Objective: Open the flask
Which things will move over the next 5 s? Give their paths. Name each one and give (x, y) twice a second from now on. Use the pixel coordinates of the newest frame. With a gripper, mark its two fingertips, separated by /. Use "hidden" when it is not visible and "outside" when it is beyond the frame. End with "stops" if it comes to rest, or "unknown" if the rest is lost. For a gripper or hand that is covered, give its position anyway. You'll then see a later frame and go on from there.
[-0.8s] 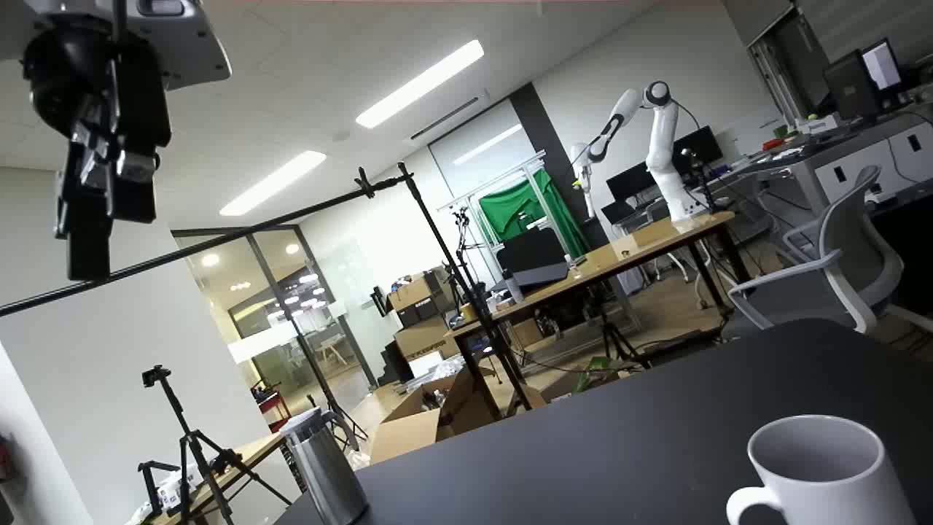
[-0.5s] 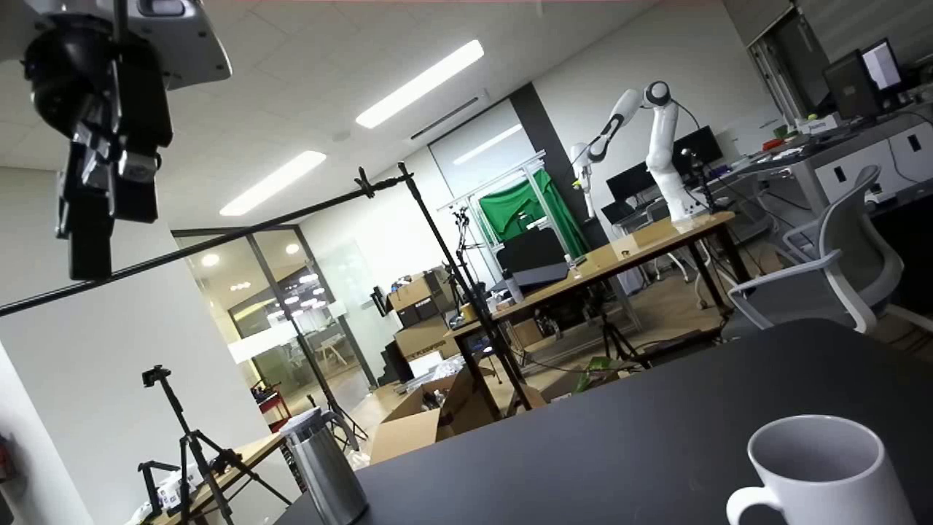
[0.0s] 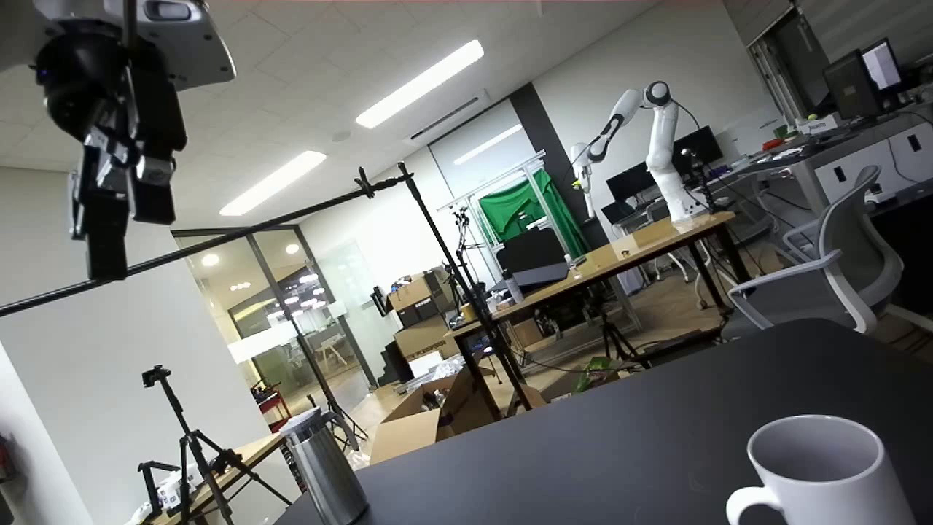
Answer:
gripper: (157, 226)/(112, 279) (289, 283)/(257, 302) (294, 323)/(287, 326) (288, 339)/(287, 339) (289, 338)/(289, 338) (280, 358)/(279, 358) (287, 389)/(287, 390) (292, 409)/(292, 409) (290, 419)/(290, 420) stops

